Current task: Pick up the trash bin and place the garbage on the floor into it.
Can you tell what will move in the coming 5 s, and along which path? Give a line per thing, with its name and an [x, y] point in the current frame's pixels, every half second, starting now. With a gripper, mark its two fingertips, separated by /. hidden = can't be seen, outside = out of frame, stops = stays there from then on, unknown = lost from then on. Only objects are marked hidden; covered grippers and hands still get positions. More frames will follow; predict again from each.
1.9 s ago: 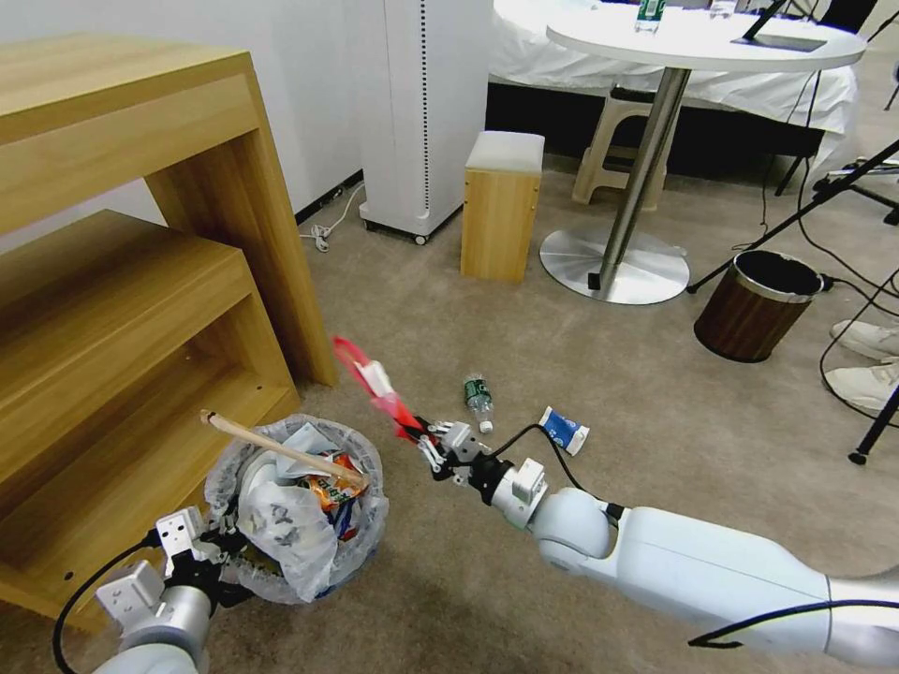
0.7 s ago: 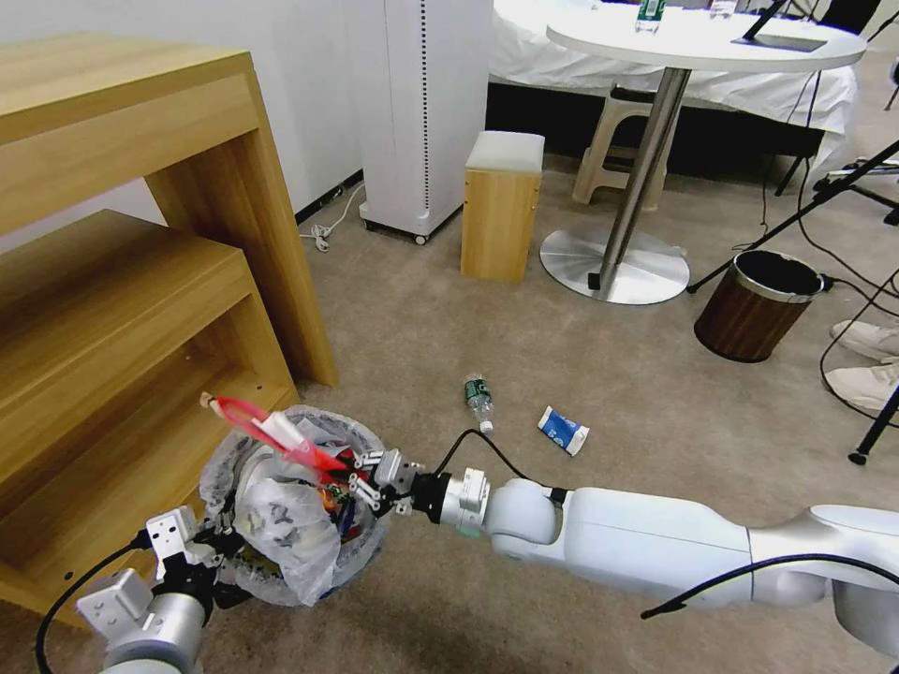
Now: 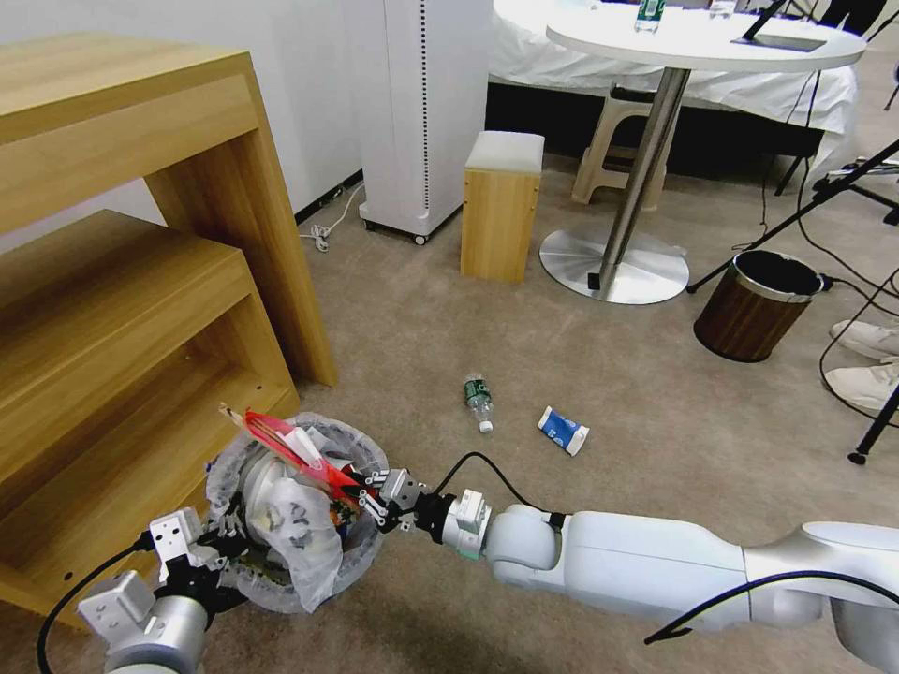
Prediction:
trash bin with plastic liner: [298, 513] [301, 515] [299, 522] [297, 529] [296, 532] stops
red and white wrapper: [301, 456] [305, 455] [306, 467] [307, 476] stops
blue and white paper cup: [563, 431] [563, 431] [563, 431] [563, 431] [563, 431] [563, 431] [557, 429] [520, 422] [476, 417] [476, 420] [478, 446]
clear plastic bottle with green label: [479, 402] [479, 402] [479, 402] [479, 402] [479, 402] [479, 402] [473, 401] [436, 401] [392, 406] [391, 409] [388, 433]
robot's right gripper: [337, 481]/[336, 483] [338, 460]/[326, 479] [345, 440]/[309, 490] [377, 360]/[323, 396] [521, 321]/[468, 340] [586, 324]/[530, 337] [591, 338]/[534, 350] [594, 332]/[538, 345] stops

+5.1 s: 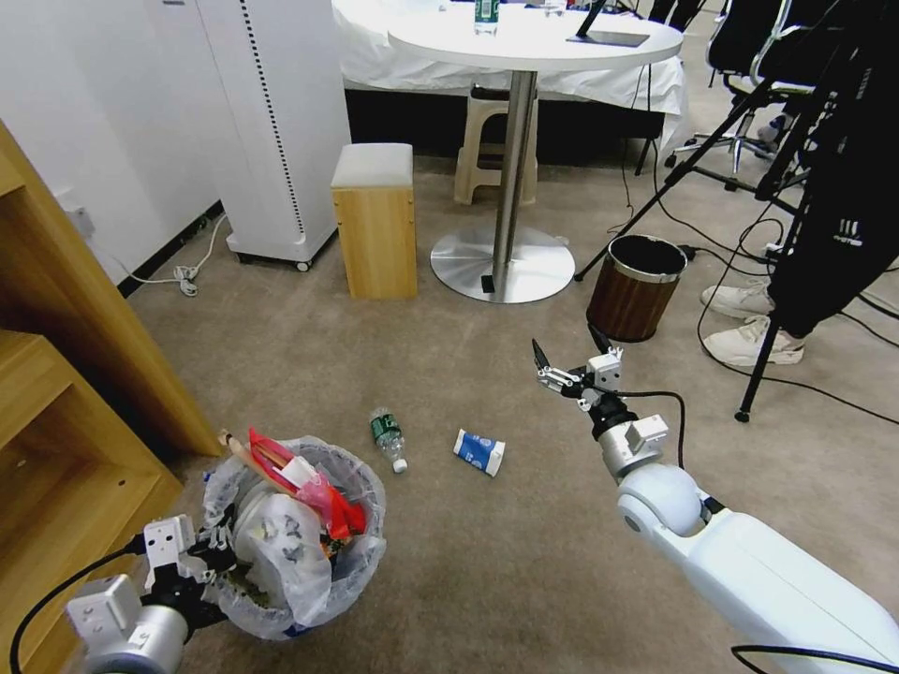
trash bin with plastic liner: [294, 538] [288, 534] [268, 543] [249, 553] [243, 559] [240, 564] [254, 561] [258, 556] [261, 549] [262, 545] [267, 542]
red and white wrapper: [308, 483] [301, 479] [282, 487] [263, 496] [257, 500] [253, 505] [266, 503] [269, 499] [272, 494] [274, 491] [277, 488]
blue and white paper cup: [479, 452] [480, 486] [481, 495] [482, 504] [482, 504] [482, 504] [482, 504] [482, 504] [482, 504] [482, 502] [483, 494]
clear plastic bottle with green label: [388, 438] [382, 472] [381, 480] [381, 489] stops
robot's left gripper: [233, 511]/[233, 511] [228, 507]/[228, 507] [208, 515]/[208, 515] [182, 531]/[183, 531] [176, 537]/[176, 537] [178, 545]/[178, 545] [191, 541]/[192, 540] [194, 536]/[194, 536] [197, 530]/[198, 529] [200, 527]/[200, 527] [205, 524]/[205, 523]
robot's right gripper: [590, 327]/[534, 343] [590, 329]/[535, 345] [578, 330]/[524, 346] [571, 328]/[518, 345] [571, 335]/[518, 353] [565, 358]/[515, 374] [549, 420]/[505, 432] [515, 470]/[475, 494] [535, 501]/[496, 525] [531, 492]/[495, 518] [518, 489]/[495, 508]

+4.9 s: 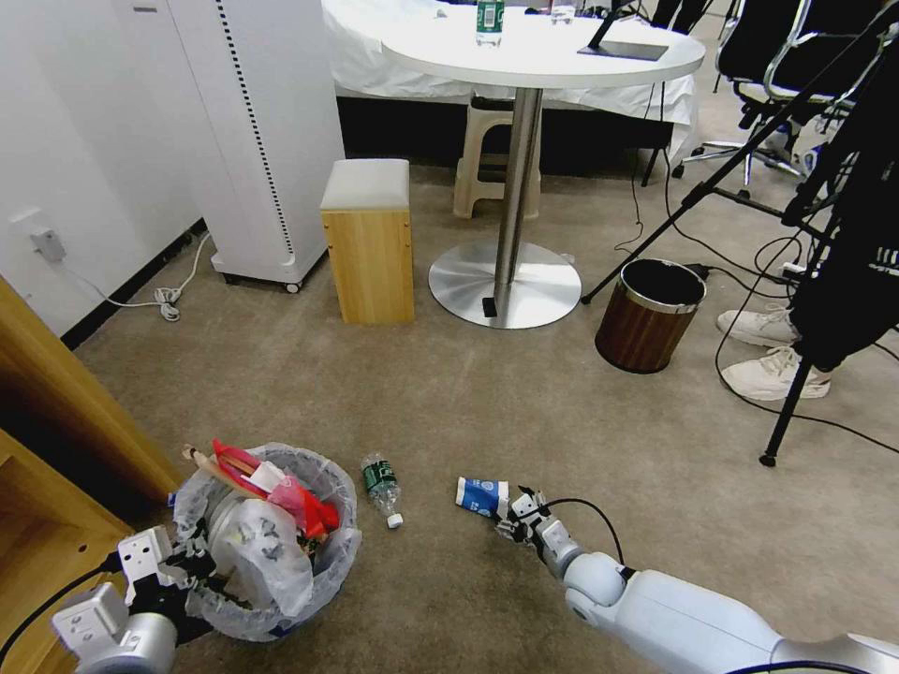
trash bin with plastic liner: [267, 542] [269, 540] [267, 541] [263, 546] [262, 546] [262, 543] [262, 543] [263, 543] [265, 550] [267, 559] [267, 566]
red and white wrapper: [277, 489] [279, 487] [277, 487] [274, 491] [273, 489] [274, 484] [276, 484] [278, 486] [280, 491] [284, 498] [284, 505]
blue and white paper cup: [482, 497] [486, 482] [475, 459] [396, 397] [313, 407] [276, 457] [273, 479] [271, 487] [280, 496] [298, 521] [296, 531]
robot's right gripper: [519, 488]/[493, 509] [511, 492]/[504, 498] [489, 479]/[489, 479] [442, 424]/[442, 424] [353, 424]/[353, 424] [319, 495]/[319, 496] [309, 517]/[309, 518] [313, 513]/[307, 521] [323, 499]/[291, 538] [336, 489]/[290, 546] [351, 449]/[301, 492]

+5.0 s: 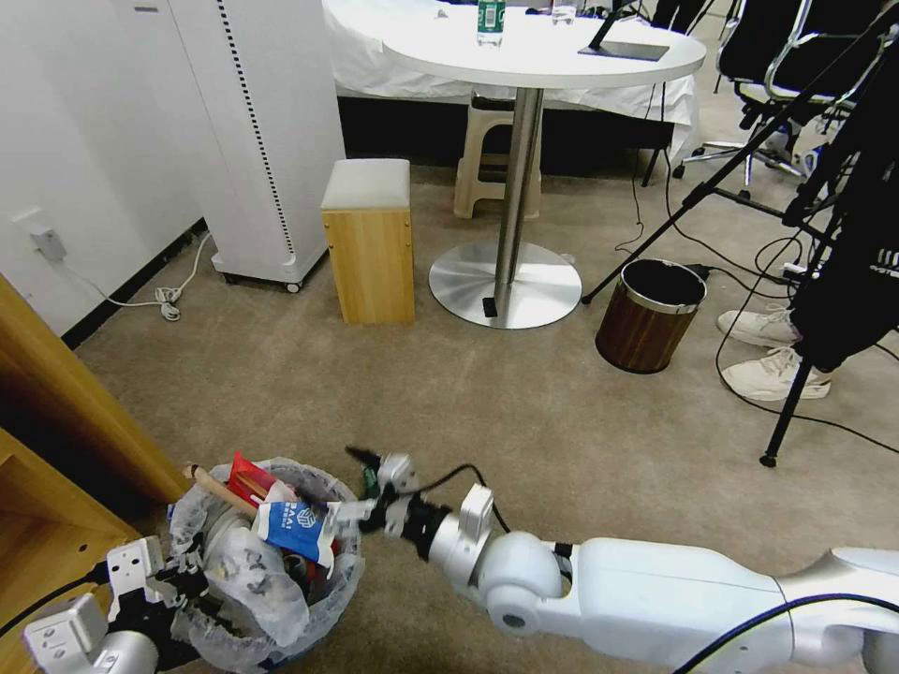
clear plastic bottle with green label: [381, 489] [381, 489] [381, 489] [379, 502] [377, 515] [377, 515] [377, 515] [377, 515] [378, 515] [379, 513] [384, 511]
robot's right gripper: [351, 449]/[301, 492] [469, 412]/[422, 420] [471, 400]/[423, 414] [472, 399]/[423, 416] [465, 402]/[417, 420] [437, 447]/[390, 457] [417, 500]/[369, 509] [429, 507]/[383, 520] [421, 498]/[380, 515] [405, 501]/[369, 522] [393, 502]/[370, 517]

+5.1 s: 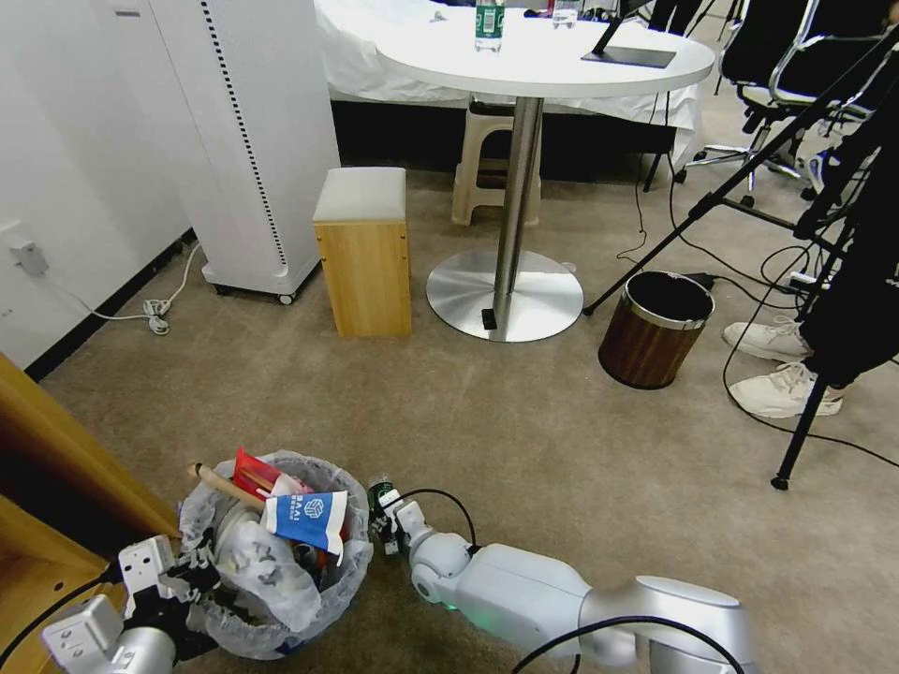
trash bin with plastic liner: [275, 556] [273, 557] [270, 557] [270, 556] [270, 552] [267, 546] [266, 541] [263, 539] [259, 544] [260, 550] [261, 551]
red and white wrapper: [288, 496] [286, 497] [285, 498] [284, 496] [282, 491] [270, 476] [267, 469] [266, 470] [267, 481] stops
blue and white paper cup: [306, 520] [303, 521] [300, 523] [301, 520] [299, 517] [289, 522] [287, 516] [284, 518] [286, 532] stops
clear plastic bottle with green label: [385, 511] [370, 464] [356, 417] [323, 402] [274, 456] [253, 491] [247, 493] [240, 503] [239, 511] [254, 511] [281, 522]
robot's left gripper: [211, 534]/[212, 534] [209, 537]/[209, 537] [205, 542]/[205, 542] [206, 533]/[206, 532] [204, 528]/[205, 528] [202, 526]/[202, 526] [200, 524]/[200, 523] [198, 530]/[198, 530] [195, 534]/[195, 534] [195, 542]/[195, 542] [199, 540]/[199, 540]
robot's right gripper: [394, 503]/[375, 516] [383, 482]/[377, 486] [387, 397]/[382, 401] [324, 413]/[319, 420] [284, 465]/[280, 472] [263, 499]/[259, 506] [265, 501]/[261, 506] [258, 482]/[233, 529] [272, 466]/[231, 542] [292, 460]/[248, 530] [304, 491]/[260, 556]

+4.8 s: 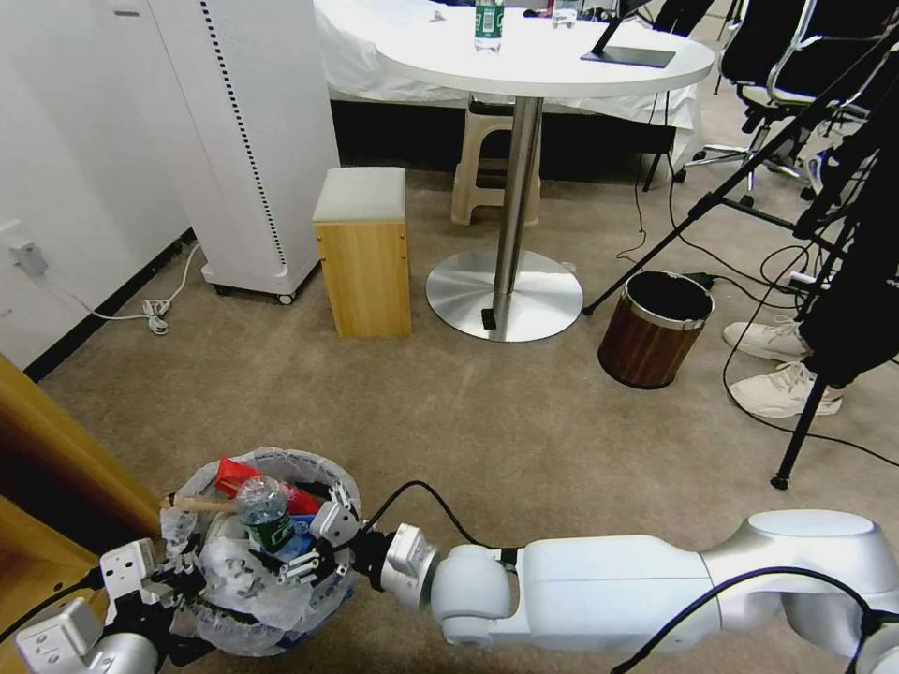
trash bin with plastic liner: [261, 552] [261, 551] [259, 555] [258, 565] [256, 574] [249, 575] [240, 572] [232, 570] [226, 572] stops
red and white wrapper: [270, 487] [269, 487] [265, 492] [264, 501] [262, 510] [255, 512] [243, 511] [234, 510] stops
blue and white paper cup: [288, 538] [287, 537] [282, 542] [280, 552] [278, 562] [270, 562] [262, 557] [255, 553] [249, 553] stops
clear plastic bottle with green label: [268, 522] [301, 521] [314, 527] [320, 543] [316, 555] [303, 557] [289, 557] [276, 556] [264, 558] stops
robot's left gripper: [198, 540]/[198, 540] [199, 539]/[199, 539] [197, 542]/[197, 542] [192, 554]/[192, 554] [195, 564]/[196, 564] [186, 571]/[186, 571] [179, 573]/[190, 568] [155, 559]/[204, 537] [124, 531]/[193, 501] [99, 501]/[175, 475] [107, 497]/[192, 476]
robot's right gripper: [301, 487]/[255, 553] [309, 493]/[265, 558] [303, 479]/[257, 544] [328, 442]/[280, 503] [405, 381]/[354, 425] [465, 342]/[412, 378] [491, 334]/[438, 367] [521, 319]/[466, 349] [520, 320]/[465, 348] [559, 292]/[500, 305] [672, 296]/[608, 293]

